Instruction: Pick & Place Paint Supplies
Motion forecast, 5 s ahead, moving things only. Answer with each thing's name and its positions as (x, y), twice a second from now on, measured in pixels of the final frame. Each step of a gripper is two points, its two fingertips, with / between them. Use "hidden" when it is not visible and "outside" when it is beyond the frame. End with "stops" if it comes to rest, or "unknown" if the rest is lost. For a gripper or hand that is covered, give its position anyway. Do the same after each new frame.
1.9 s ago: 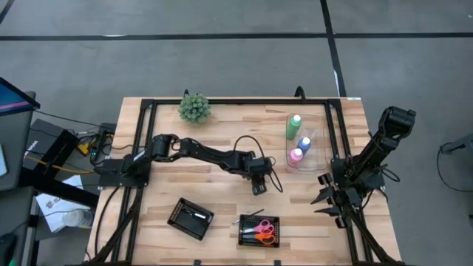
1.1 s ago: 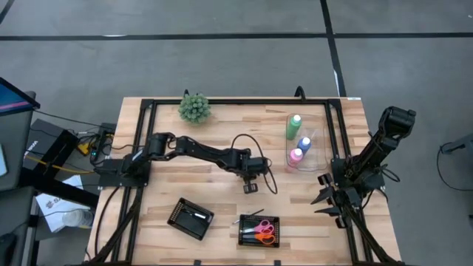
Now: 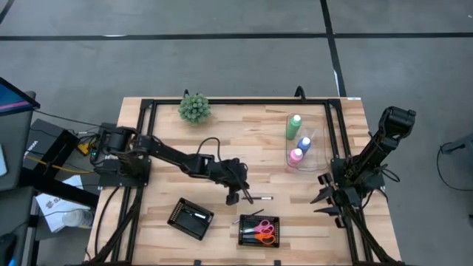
thick black paintbrush: (257, 198) (257, 198) (257, 198) (258, 200) (260, 201) (262, 202) (261, 192) (261, 182) (256, 175) (251, 172) (251, 172)
robot's left gripper: (249, 186)/(249, 187) (251, 193)/(249, 203) (250, 194)/(249, 202) (246, 200)/(246, 201) (246, 201)/(246, 202) (253, 204)/(253, 204) (256, 203)/(256, 203) (254, 187)/(254, 187) (242, 175)/(242, 176) (237, 171)/(238, 176) (237, 173)/(237, 174)

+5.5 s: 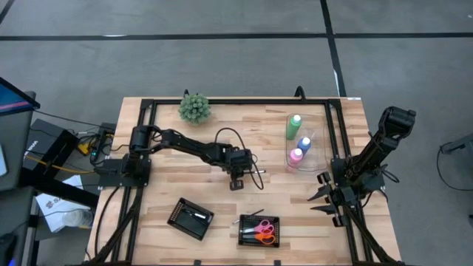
thick black paintbrush: (251, 172) (254, 173) (250, 173) (225, 188) (205, 202) (193, 209) (184, 216) (187, 220) stops
robot's left gripper: (238, 173)/(238, 174) (244, 172)/(244, 172) (246, 176)/(246, 176) (225, 184)/(225, 185) (194, 215)/(194, 215) (180, 214)/(180, 214) (180, 215)/(179, 219) (187, 214)/(186, 219) (218, 196)/(216, 205) (232, 198)/(231, 209) (245, 196)/(244, 207)

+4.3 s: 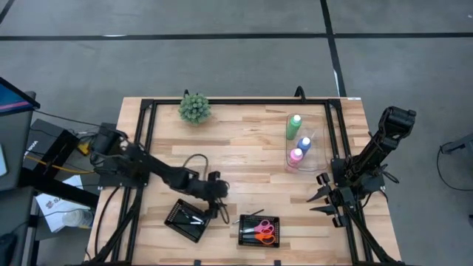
thin black paintbrush: (248, 216) (248, 216) (248, 216) (248, 216) hidden (239, 199) (239, 199) (242, 201) (241, 207) (245, 201) (264, 194)
robot's left gripper: (227, 195)/(226, 206) (241, 197)/(240, 208) (250, 200)/(248, 210) (253, 203)/(250, 213) (254, 205)/(251, 215) (250, 190)/(248, 200) (247, 173)/(246, 183) (237, 164)/(236, 172) (241, 195)/(235, 202) (245, 189)/(241, 195) (250, 177)/(247, 183)

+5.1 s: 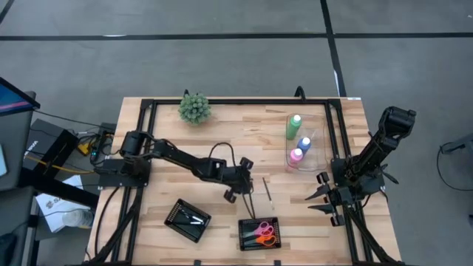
thin black paintbrush: (268, 194) (282, 188) (291, 184) (296, 180) (295, 180) (295, 180) (296, 182) (290, 190) (276, 200) (261, 197) (250, 195)
robot's left gripper: (252, 178)/(249, 184) (257, 184)/(255, 191) (259, 201)/(256, 210) (244, 197)/(241, 206) (242, 195)/(239, 204) (242, 195)/(239, 204) (242, 195)/(239, 204) (240, 197)/(238, 206) (239, 194)/(237, 203) (227, 184)/(226, 193) (223, 183)/(220, 194)
robot's right gripper: (308, 207)/(306, 200) (291, 201)/(291, 195) (293, 198)/(295, 189) (305, 193)/(309, 185) (307, 187)/(310, 179) (303, 191)/(305, 185) (302, 190)/(303, 187) (301, 192)/(301, 192) (285, 203)/(285, 203) (269, 198)/(269, 198) (249, 193)/(249, 193)

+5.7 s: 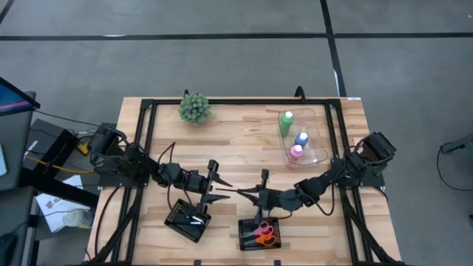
thin black paintbrush: (234, 191) (226, 192) (212, 195) (191, 200) hidden hidden hidden hidden (183, 215) stops
robot's left gripper: (233, 187)/(230, 197) (233, 190)/(233, 191) (226, 195)/(226, 195) (208, 202)/(208, 202) (197, 213)/(196, 213) (194, 215)/(193, 217) (196, 219)/(194, 224) (189, 215)/(184, 221) (172, 214)/(167, 219) (174, 206)/(170, 211) (180, 198)/(176, 204)
robot's right gripper: (238, 191)/(238, 191) (237, 192)/(237, 192) (242, 200)/(242, 196) (263, 210)/(263, 201) (283, 222)/(282, 215) (288, 224)/(287, 217) (290, 226)/(289, 220) (286, 245)/(282, 238) (284, 242)/(280, 236) (310, 217)/(306, 213) (312, 211)/(309, 207)

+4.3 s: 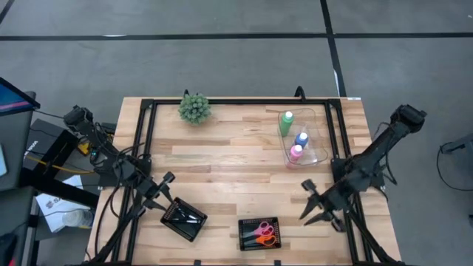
robot's left gripper: (175, 207)/(170, 213) (179, 199)/(175, 205) (183, 195)/(179, 201) (186, 187)/(184, 194) (188, 183)/(186, 189) (192, 167)/(192, 174) (196, 144)/(198, 150) (190, 146)/(192, 152) (185, 159)/(185, 165) (185, 142)/(186, 147) (185, 137)/(187, 143)
robot's right gripper: (302, 227)/(299, 222) (310, 208)/(307, 204) (304, 201)/(302, 197) (313, 195)/(312, 193) (311, 192)/(311, 191) (301, 176)/(301, 176) (296, 162)/(296, 162) (296, 167)/(296, 166) (297, 168)/(297, 168) (296, 162)/(296, 161) (295, 156)/(295, 156)

